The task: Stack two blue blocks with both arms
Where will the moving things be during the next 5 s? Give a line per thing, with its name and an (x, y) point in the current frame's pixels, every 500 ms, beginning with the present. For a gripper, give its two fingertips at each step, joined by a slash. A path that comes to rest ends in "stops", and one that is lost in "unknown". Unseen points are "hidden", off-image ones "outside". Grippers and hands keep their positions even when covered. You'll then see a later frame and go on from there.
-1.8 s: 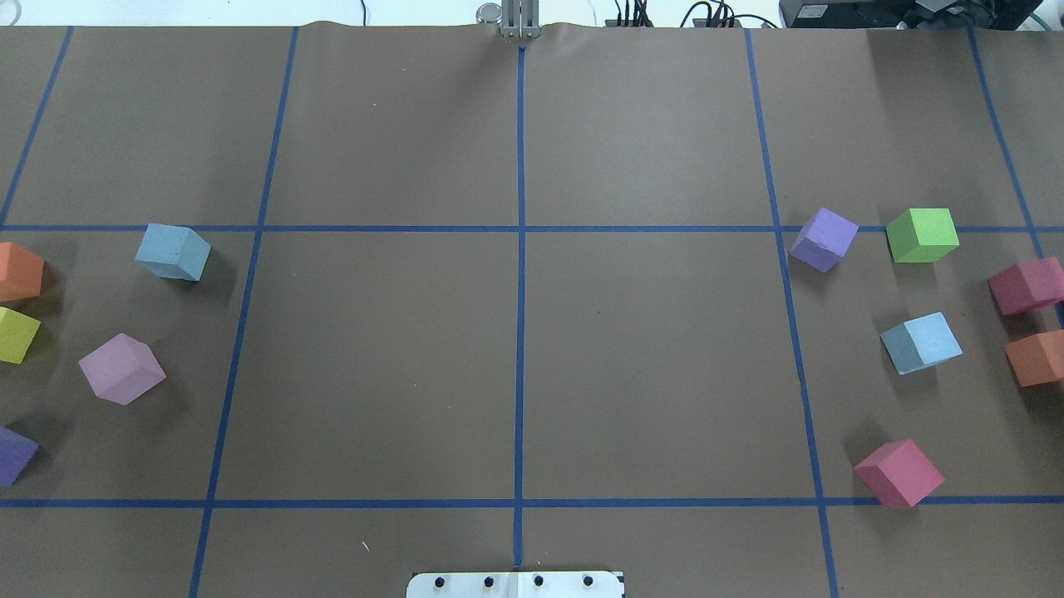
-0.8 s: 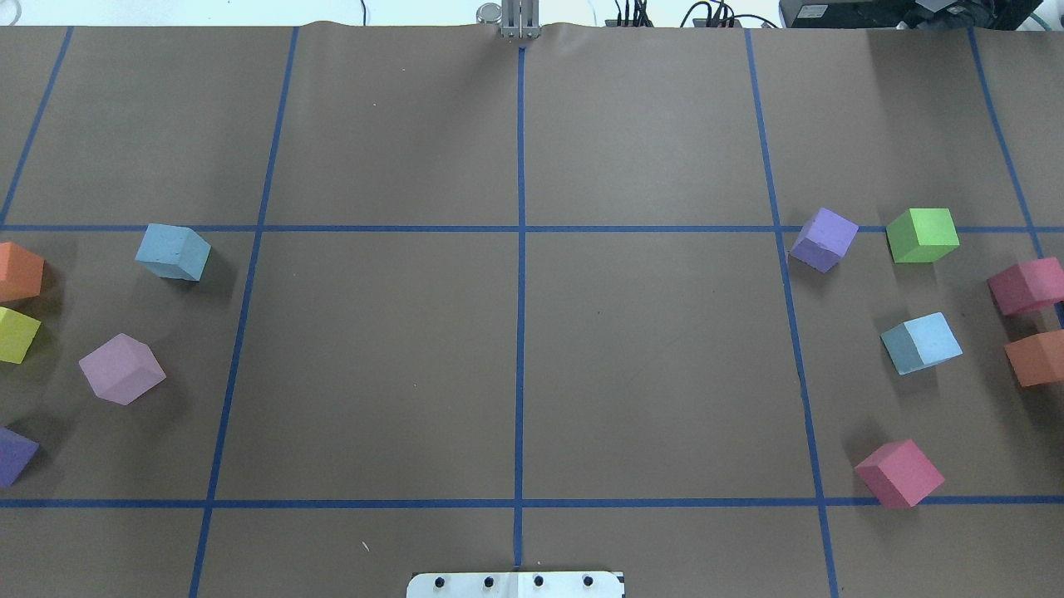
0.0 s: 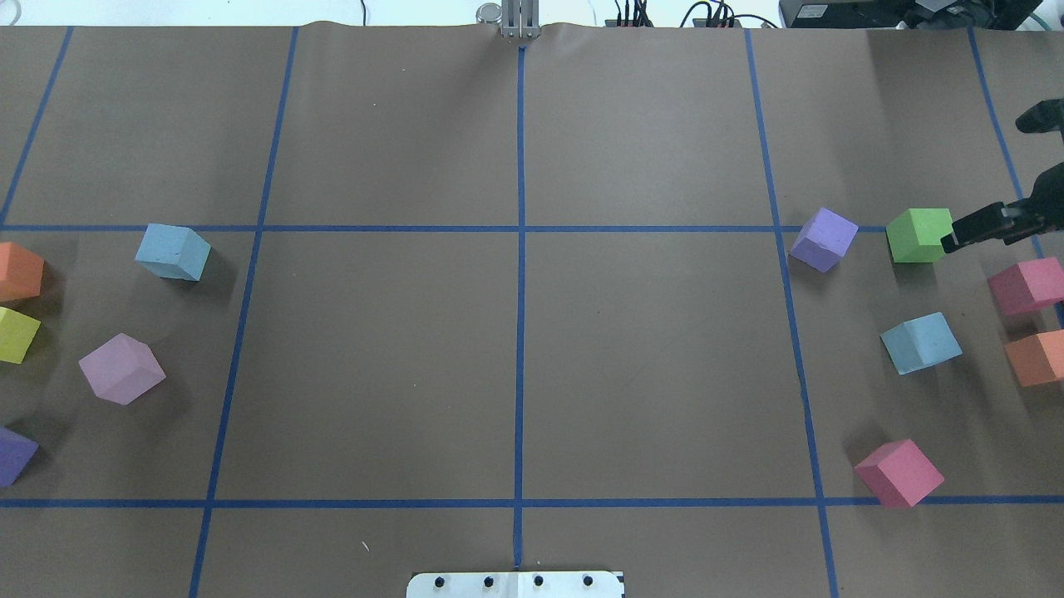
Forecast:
light blue block: (921, 344) (921, 344) (921, 344) (921, 344) (921, 344) (921, 344) (921, 344) (921, 344) (919, 344) (896, 333) (830, 296)
robot's right gripper: (946, 245)/(1001, 237) (920, 298)/(975, 291) (898, 320)/(954, 312) (901, 338)/(958, 328) (907, 351)/(962, 338) (899, 355)/(955, 341) (888, 349)/(943, 335) (886, 348)/(939, 334) (891, 347)/(928, 337) (885, 342)/(917, 333) (808, 293)/(841, 287)

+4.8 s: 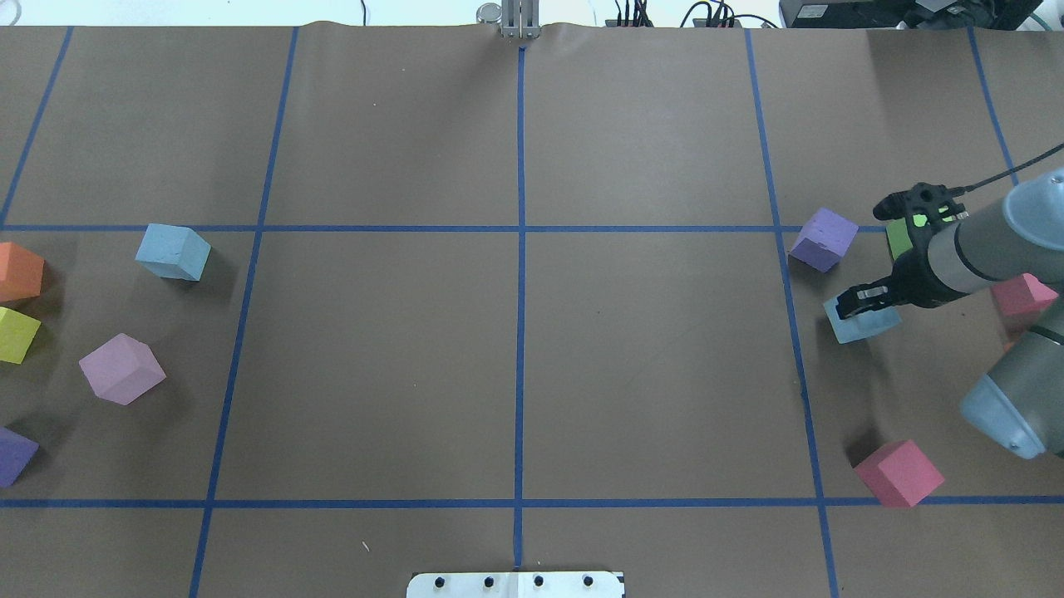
light blue block: (863, 314) (746, 290) (634, 310) (569, 318) (545, 314) (534, 314) (529, 320) stops
robot's right gripper: (837, 311)/(868, 304) (733, 276)/(768, 272) (605, 310)/(642, 311) (541, 311)/(579, 313) (525, 309)/(562, 311) (513, 307)/(549, 309) (510, 316)/(546, 317) (504, 320)/(545, 321) (495, 315)/(557, 316) (593, 229)/(657, 231) (871, 126)/(936, 119)

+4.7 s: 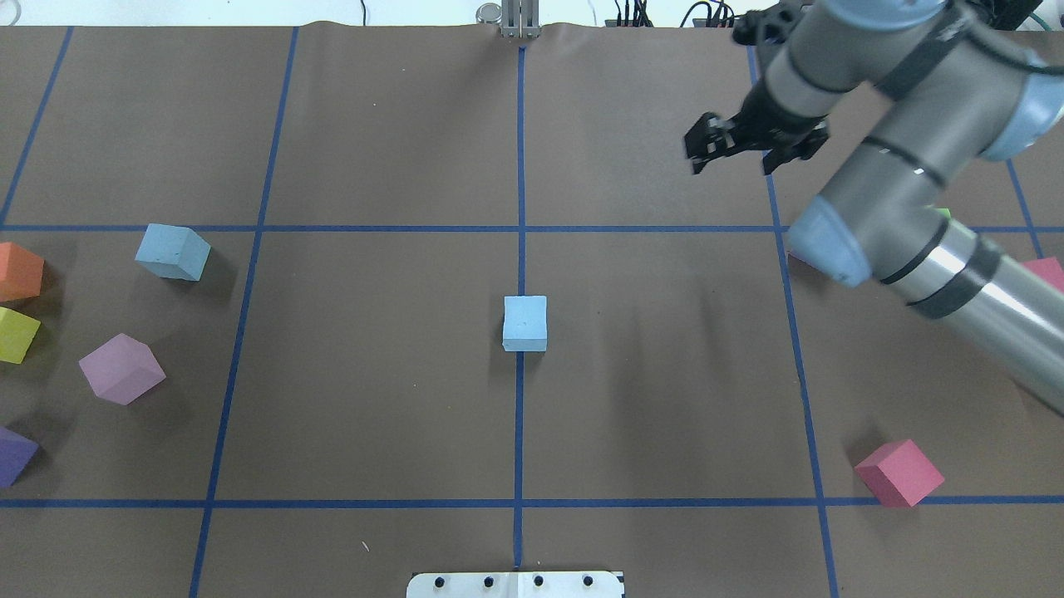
robot's left gripper: outside outside (74, 166)/(132, 170) (130, 188)/(183, 198) (115, 203)/(169, 213) (107, 213)/(162, 221) (127, 225)/(182, 231) (134, 233)/(190, 237) (135, 240)/(191, 244) (141, 249)/(197, 254) (144, 251)/(199, 257)
robot's right gripper: (698, 171)/(763, 171) (992, 117)/(1058, 104) outside outside outside outside stops

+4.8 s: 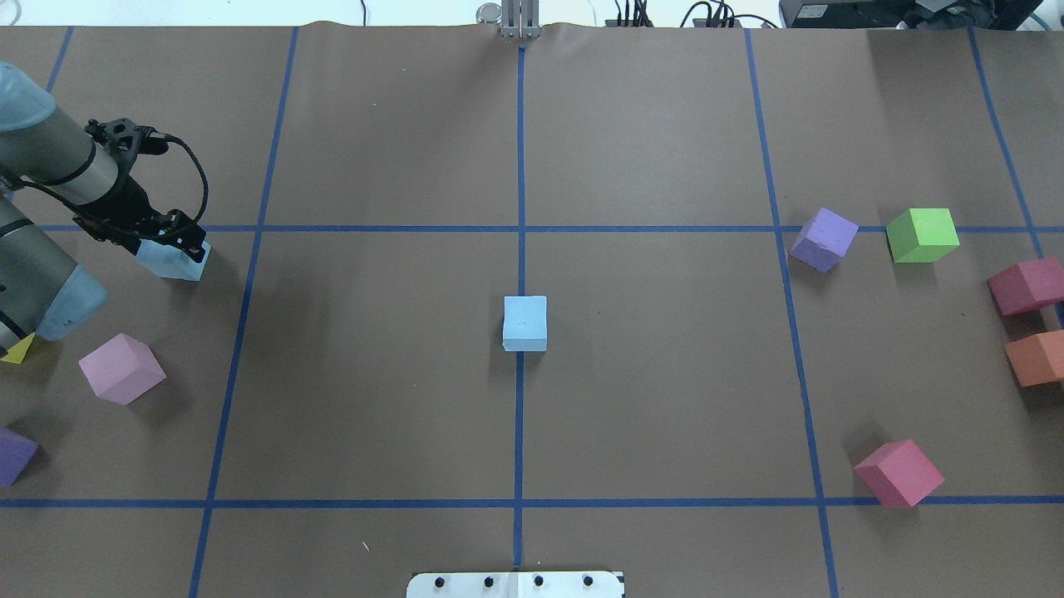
light blue block: (173, 252) (173, 252) (192, 241) (213, 227) (266, 228) (365, 252) (460, 280) (512, 285) (517, 294) (518, 304) (520, 307)
robot's left gripper: (143, 250)/(199, 256) (149, 254)/(200, 260) (162, 256)/(197, 261) (180, 245)/(216, 249) (242, 218)/(281, 215) (355, 262)/(396, 253) (443, 288)/(487, 282) (494, 288)/(537, 284) (495, 298)/(536, 299) (498, 312)/(539, 313) (502, 314)/(543, 315)

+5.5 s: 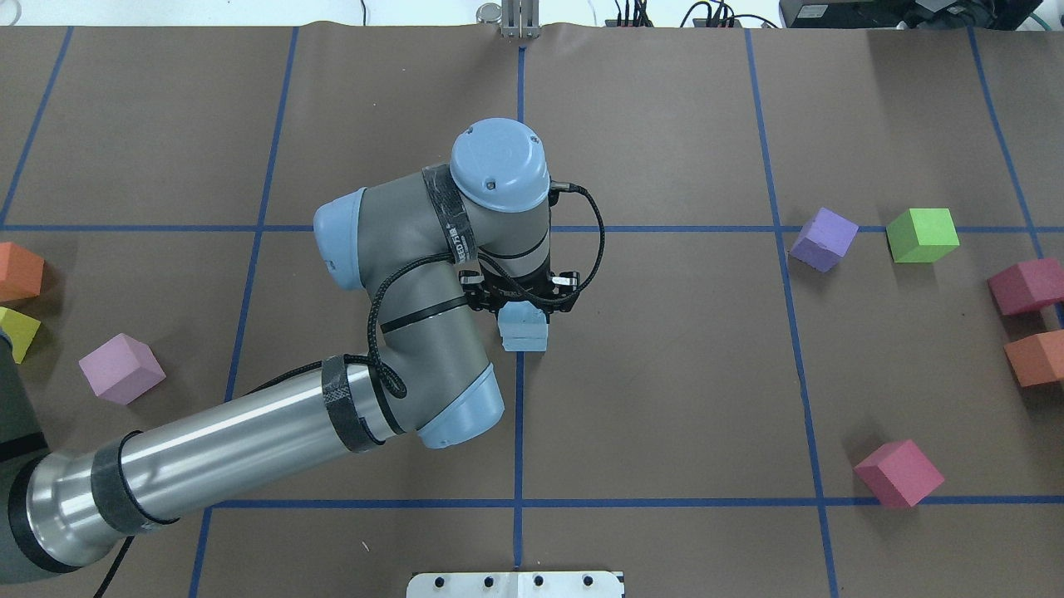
robot's left gripper: (502, 314)/(543, 315) (501, 315)/(542, 316) (502, 314)/(546, 315) (495, 311)/(555, 313) (468, 267)/(537, 267) (239, 175)/(306, 178) outside outside outside outside outside

